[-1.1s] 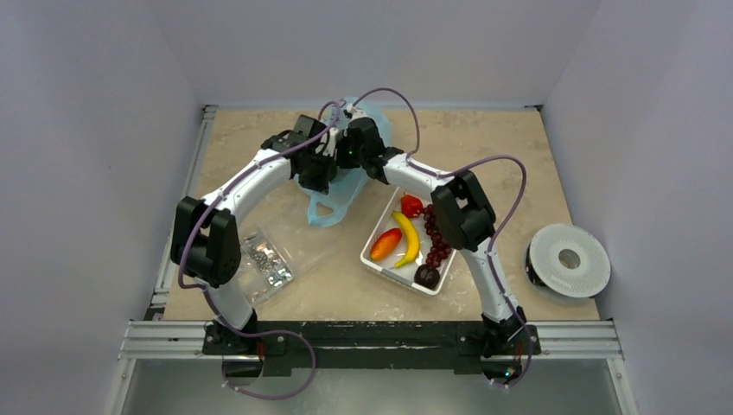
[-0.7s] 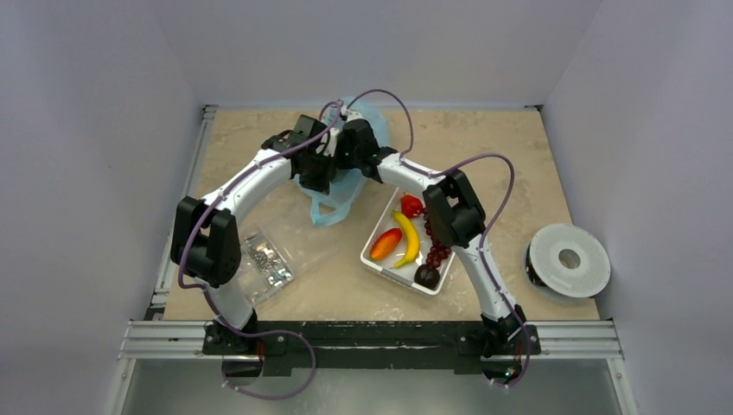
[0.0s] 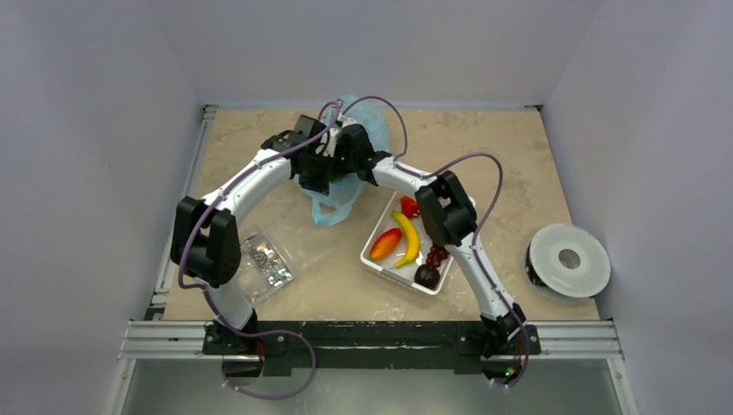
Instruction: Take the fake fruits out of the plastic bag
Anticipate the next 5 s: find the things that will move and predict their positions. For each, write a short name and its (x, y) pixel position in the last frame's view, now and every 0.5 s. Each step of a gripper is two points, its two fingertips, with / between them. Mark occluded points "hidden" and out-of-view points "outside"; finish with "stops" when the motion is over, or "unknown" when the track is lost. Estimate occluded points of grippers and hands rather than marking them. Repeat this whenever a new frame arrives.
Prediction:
light blue plastic bag: (344, 158) (343, 159) (343, 158) (347, 155) (340, 135) (340, 131) (349, 138) (354, 140) (355, 139) (359, 135) (359, 133)
green fake avocado: hidden (340, 159) (353, 158) (383, 176) (407, 206) (416, 222) (416, 224) (415, 225) (413, 226) (410, 230) (405, 243)
robot's left gripper: (329, 193)/(329, 193) (328, 193)/(328, 193) (326, 190)/(326, 190) (324, 188)/(324, 188) (335, 153)/(335, 153) (318, 139)/(342, 135) (300, 144)/(328, 142) (351, 179)/(353, 179) (313, 175)/(313, 175) (289, 144)/(318, 160) (264, 161)/(299, 168)
robot's right gripper: (313, 167)/(329, 166) (319, 162)/(333, 162) (340, 146)/(353, 147) (373, 172)/(388, 171) (402, 205)/(418, 203) (406, 216)/(423, 213) (407, 220)/(423, 217) (406, 219)/(422, 216) (403, 223)/(419, 220) (402, 223)/(418, 220) (388, 250)/(404, 244)

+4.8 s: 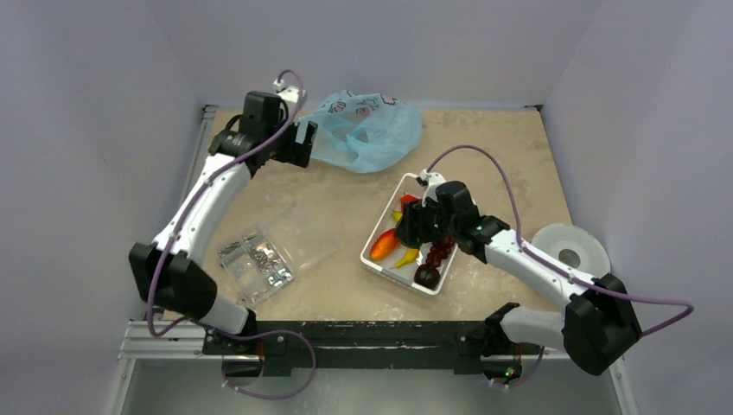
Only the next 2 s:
green fake avocado: (407, 235) (404, 252) (401, 264) stops
robot's left gripper: (276, 145)/(309, 155) (263, 190)/(295, 197) (265, 200)/(296, 207) (234, 190)/(270, 196) (208, 187)/(247, 193)
robot's right gripper: (395, 234)/(410, 230) (392, 255)/(407, 249) (392, 249)/(417, 239) (428, 198)/(462, 192) (503, 176)/(542, 180)

